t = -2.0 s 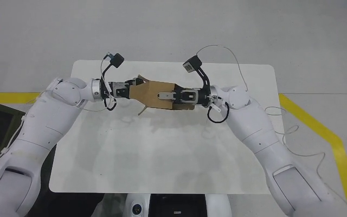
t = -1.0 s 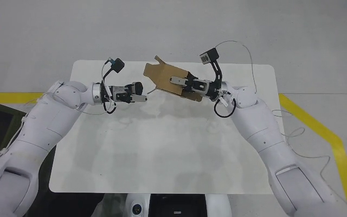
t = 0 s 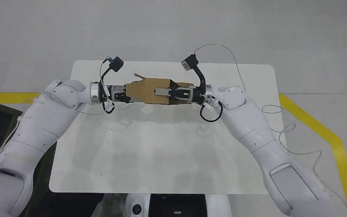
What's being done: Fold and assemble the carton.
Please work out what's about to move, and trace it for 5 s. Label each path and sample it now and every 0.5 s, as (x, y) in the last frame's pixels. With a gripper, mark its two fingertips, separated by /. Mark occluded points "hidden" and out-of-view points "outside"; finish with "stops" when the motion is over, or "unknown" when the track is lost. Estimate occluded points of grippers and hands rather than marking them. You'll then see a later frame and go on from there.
brown cardboard carton: (158, 91) (158, 91) (159, 97) (159, 97) (159, 95) (156, 97) (162, 93) (168, 92) (166, 91) (163, 93) (159, 94)
robot's left gripper: (143, 87)/(145, 100) (143, 88)/(144, 100) (133, 77)/(134, 87) (132, 75)/(134, 83) (138, 82)/(140, 91) (140, 83)/(142, 91) (136, 79)/(138, 87) (137, 76)/(139, 88) (133, 77)/(139, 90) (137, 80)/(142, 93) (141, 82)/(145, 96)
robot's right gripper: (154, 91)/(154, 91) (155, 91)/(155, 91) (158, 93)/(158, 93) (152, 101)/(152, 101) (154, 95)/(154, 95) (152, 97)/(152, 97) (158, 93)/(158, 93) (164, 92)/(164, 92) (161, 91)/(161, 91) (153, 94)/(153, 94) (149, 95)/(149, 95)

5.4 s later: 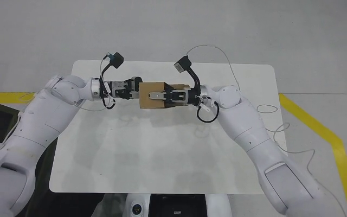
brown cardboard carton: (157, 95) (163, 95) (168, 98) (169, 104) (170, 110) (171, 109) (172, 109) (172, 109) (172, 109) (170, 109) (165, 113)
robot's left gripper: (143, 83)/(145, 97) (140, 82)/(143, 95) (135, 73)/(139, 92) (143, 85)/(148, 116) (146, 93)/(149, 125) (152, 94)/(154, 127) (154, 94)/(156, 127) (156, 94)/(160, 125) (157, 94)/(163, 124) (159, 96)/(164, 127) (157, 96)/(160, 128)
robot's right gripper: (149, 95)/(149, 95) (152, 94)/(152, 94) (164, 99)/(164, 100) (163, 105)/(163, 105) (164, 103)/(166, 107) (172, 105)/(174, 108) (185, 107)/(185, 107) (188, 110)/(188, 111) (185, 115)/(185, 115) (178, 111)/(178, 111) (168, 115)/(168, 115)

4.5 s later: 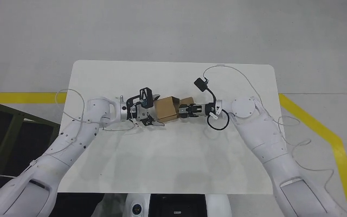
brown cardboard carton: (170, 109) (165, 113) (165, 113) (164, 112) stops
robot's left gripper: (159, 96)/(164, 127) (157, 96)/(160, 128) (155, 98)/(157, 129) (154, 97)/(157, 129) stops
robot's right gripper: (178, 111)/(178, 111) (168, 115)/(168, 115) (178, 112)/(178, 112) (172, 108)/(172, 108) (164, 114)/(164, 114) (173, 108)/(173, 108) (166, 109)/(166, 109) (160, 114)/(160, 114) (167, 114)/(167, 114) (179, 112)/(181, 113) (177, 108)/(182, 110)

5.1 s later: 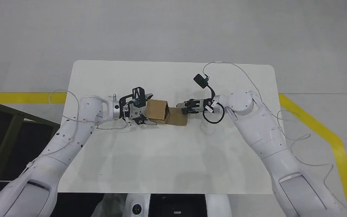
robot's right gripper: (176, 106)/(181, 108) (173, 103)/(181, 107) (173, 103)/(181, 107) (173, 103)/(181, 107) (172, 104)/(181, 108) (185, 107)/(193, 113) (181, 110)/(186, 119) (176, 109)/(180, 119) (172, 103)/(172, 114) (162, 105)/(166, 114) (163, 108)/(167, 112)

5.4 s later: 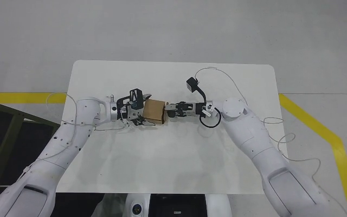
robot's left gripper: (151, 95)/(154, 127) (151, 95)/(154, 127) (151, 96)/(154, 127) (150, 95)/(154, 127) (150, 95)/(154, 127) (151, 95)/(154, 127) (150, 95)/(153, 127) (149, 95)/(153, 126) (149, 95)/(153, 126) (149, 94)/(153, 126) (147, 86)/(151, 121)
robot's right gripper: (165, 107)/(167, 110) (164, 109)/(165, 111) (164, 111)/(166, 113) (165, 113)/(167, 114) (162, 111)/(164, 113) (159, 111)/(161, 112) (164, 109)/(167, 112) (164, 119)/(164, 119) (159, 118)/(159, 118) (160, 116)/(160, 116) (170, 107)/(173, 108)

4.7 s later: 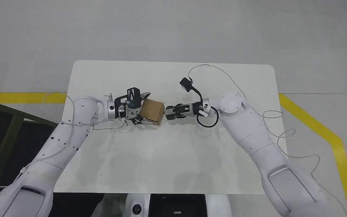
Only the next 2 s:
robot's left gripper: (150, 94)/(153, 126) (139, 78)/(145, 115) (117, 67)/(130, 99) (95, 51)/(115, 84) (95, 51)/(115, 85)
robot's right gripper: (163, 112)/(165, 113) (183, 102)/(186, 102) (215, 83)/(224, 76) (233, 67)/(246, 62) (234, 65)/(248, 59)

